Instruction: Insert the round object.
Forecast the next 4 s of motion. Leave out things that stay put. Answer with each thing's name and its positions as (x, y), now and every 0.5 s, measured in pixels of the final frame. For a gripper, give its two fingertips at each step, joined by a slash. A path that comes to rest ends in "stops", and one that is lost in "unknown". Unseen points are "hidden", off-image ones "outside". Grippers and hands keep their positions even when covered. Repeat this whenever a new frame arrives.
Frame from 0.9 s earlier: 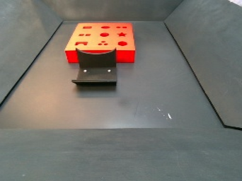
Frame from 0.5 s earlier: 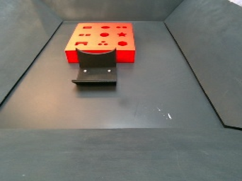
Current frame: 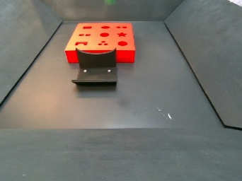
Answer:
green cylinder: (110, 1) (103, 8) (101, 15) (104, 20) (102, 25) (104, 30) (105, 31) stops
robot gripper: outside (97, 1)/(109, 1) (95, 12)/(107, 11) (97, 17)/(109, 16) (96, 22)/(107, 22) (98, 28)/(109, 28) (99, 29)/(110, 29) (99, 31)/(110, 30) (99, 31)/(110, 31)

